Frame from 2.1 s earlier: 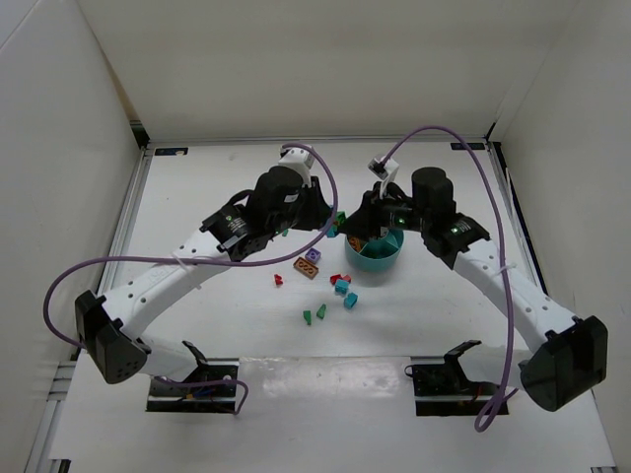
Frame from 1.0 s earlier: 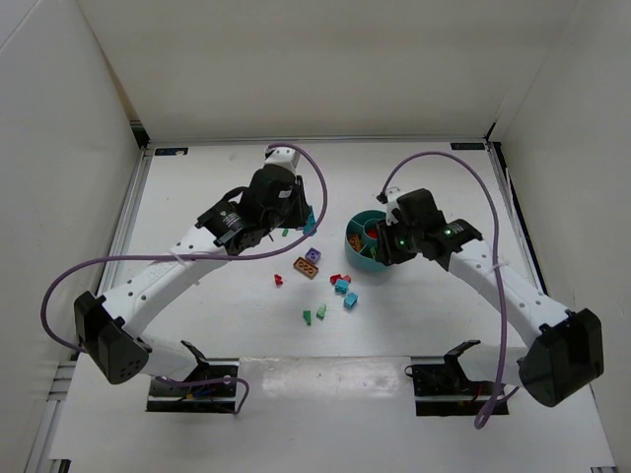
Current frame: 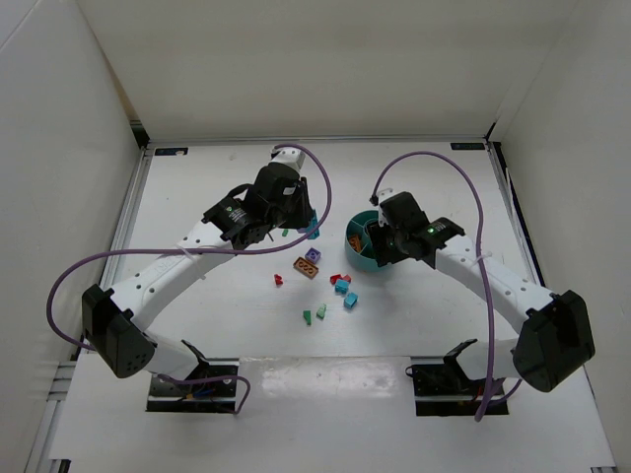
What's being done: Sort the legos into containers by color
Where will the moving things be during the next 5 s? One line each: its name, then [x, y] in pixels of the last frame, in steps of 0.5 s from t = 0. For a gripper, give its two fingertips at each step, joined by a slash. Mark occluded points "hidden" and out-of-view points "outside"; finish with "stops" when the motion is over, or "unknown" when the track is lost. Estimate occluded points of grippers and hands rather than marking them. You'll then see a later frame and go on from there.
long teal lego brick: [312, 226] [322, 224] [333, 222] [335, 222] [337, 222] [345, 212] [344, 216] [344, 213] [348, 212] [356, 210] [391, 205]
robot's left gripper: [303, 212]/[311, 212] [310, 208]/[319, 209] [324, 208]/[332, 208] [326, 207]/[334, 207] [326, 206]/[335, 207] [301, 204]/[328, 210] [332, 206]/[342, 218] [336, 208]/[345, 224] [338, 215]/[344, 224] [336, 215]/[342, 223] [330, 212]/[337, 218]
robot's right gripper: [377, 257]/[394, 251] [366, 244]/[383, 237] [334, 233]/[347, 220] [326, 226]/[336, 216] [330, 222]/[335, 217] [342, 214]/[345, 210] [340, 221]/[340, 216] [341, 218]/[340, 213] [344, 216]/[343, 211] [353, 213]/[354, 208] [385, 206]/[391, 204]

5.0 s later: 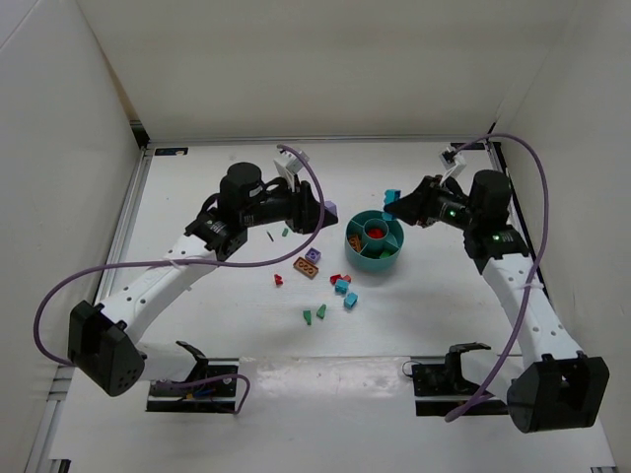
long teal lego brick: [390, 204] [401, 222] [396, 226] [395, 225] [394, 225] [392, 229] [391, 233] stops
robot's left gripper: [330, 212]/[337, 218] [324, 215]/[333, 220] [324, 215]/[333, 220] [325, 215]/[333, 220] [325, 215]/[333, 220] [325, 215]/[334, 220] [328, 212]/[336, 217] [351, 205]/[360, 208] [361, 215]/[370, 218] stops
robot's right gripper: [385, 206]/[391, 205] [398, 224]/[407, 226] [394, 227]/[404, 228] [394, 223]/[404, 224] [392, 222]/[402, 223] [390, 223]/[402, 224] [390, 221]/[406, 223] [416, 211]/[432, 215] [419, 216]/[434, 220] stops

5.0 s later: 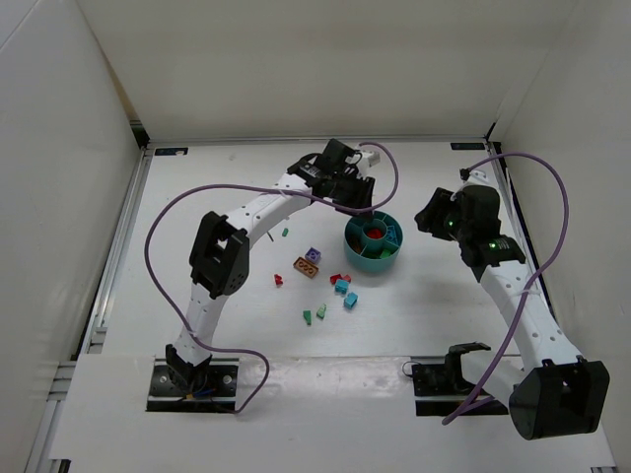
robot's left gripper: [362, 216]/[372, 220] [361, 217]/[373, 222] [358, 217]/[375, 223] [357, 217]/[376, 225] [345, 205]/[370, 215] [286, 184]/[315, 185] [253, 205]/[282, 198] [252, 223]/[275, 216] [252, 223]/[275, 217] [258, 216]/[281, 212] [280, 239]/[303, 243]
robot's right gripper: [417, 216]/[433, 220] [417, 216]/[433, 220] [417, 216]/[433, 220] [417, 216]/[432, 220] [421, 215]/[437, 219] [434, 206]/[451, 212] [422, 190]/[440, 195] [420, 180]/[438, 184] [419, 182]/[438, 186] [416, 178]/[435, 180] [408, 193]/[426, 194]

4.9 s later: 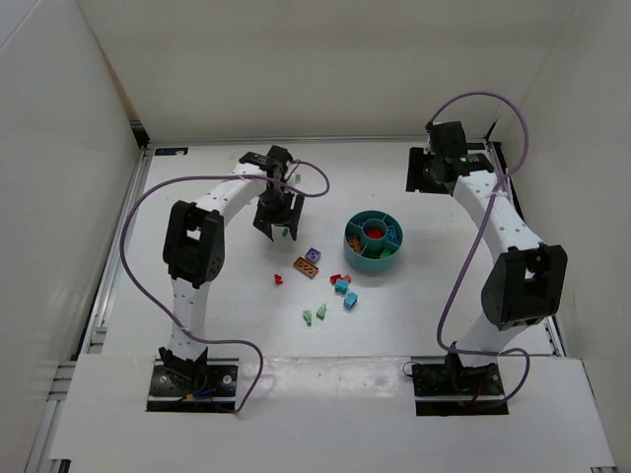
purple square lego brick: [313, 255] [313, 255] [311, 255] [309, 254] [308, 253] [327, 211] [347, 186] [362, 206] [364, 218] hidden hidden
robot's left gripper: [272, 236]/[295, 239] [300, 240]/[324, 247] [301, 241]/[323, 250] [305, 248]/[321, 254] [307, 251]/[317, 255] [317, 219]/[327, 222] [350, 176]/[362, 181] [363, 202]/[374, 207] [358, 209]/[377, 217] [339, 192]/[363, 201] [274, 226]/[306, 230]
robot's right gripper: [409, 188]/[428, 189] [414, 197]/[432, 200] [421, 195]/[438, 199] [424, 196]/[441, 201] [423, 197]/[440, 201] [426, 197]/[444, 201] [433, 195]/[451, 200] [435, 199]/[453, 205] [436, 199]/[454, 205] [408, 206]/[427, 206] [351, 279]/[370, 267]

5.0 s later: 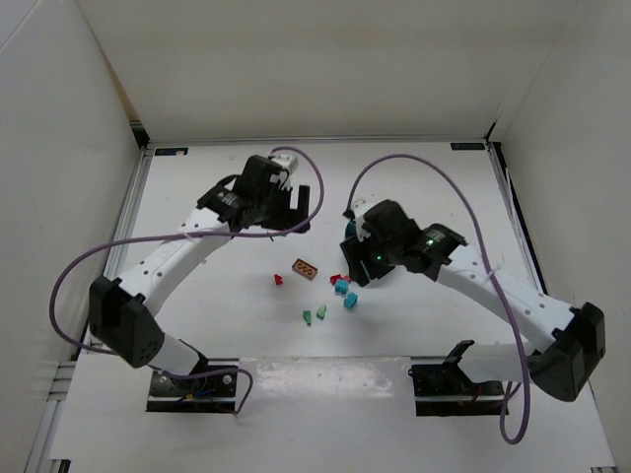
small teal lego brick: [350, 301] [350, 301] [350, 301] [368, 276] [386, 250] [404, 224] [396, 219] [392, 228] [394, 237] stops
robot's left gripper: [277, 220]/[308, 225] [261, 250]/[293, 255] [258, 255]/[291, 258] [255, 256]/[288, 259] [254, 257]/[287, 260] [260, 248]/[293, 253] [261, 235]/[294, 239] [264, 237]/[297, 241] [268, 240]/[300, 244] [289, 246]/[319, 255] [332, 269]/[358, 281]
robot's right gripper: [352, 275]/[370, 263] [342, 299]/[362, 287] [341, 306]/[359, 296] [339, 302]/[352, 295] [343, 303]/[353, 297] [400, 221]/[412, 221] [393, 215]/[404, 216] [388, 222]/[400, 223] [386, 228]/[404, 230] [393, 220]/[413, 223] [416, 228]/[435, 233]

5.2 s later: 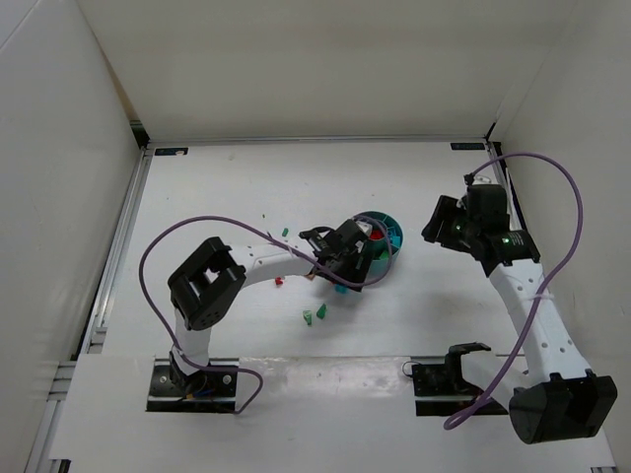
small teal lego brick: [341, 287] [341, 287] [341, 287] [336, 291] hidden [386, 239] [381, 234] [358, 224] hidden [334, 277] [333, 285]
robot's left gripper: [334, 276]/[359, 286] [334, 276]/[358, 285] [336, 280]/[349, 285] [331, 280]/[343, 286] [375, 231]/[386, 239] [391, 220]/[400, 228] [379, 214]/[388, 222] [356, 203]/[368, 208] [328, 244]/[341, 248] [329, 271]/[341, 275] [327, 277]/[344, 283]
robot's right gripper: [424, 232]/[444, 237] [425, 235]/[445, 241] [425, 237]/[444, 243] [427, 236]/[447, 242] [434, 233]/[453, 240] [437, 230]/[455, 238] [436, 230]/[454, 237] [433, 229]/[451, 236] [428, 231]/[446, 238] [422, 235]/[441, 241] [421, 237]/[440, 243]

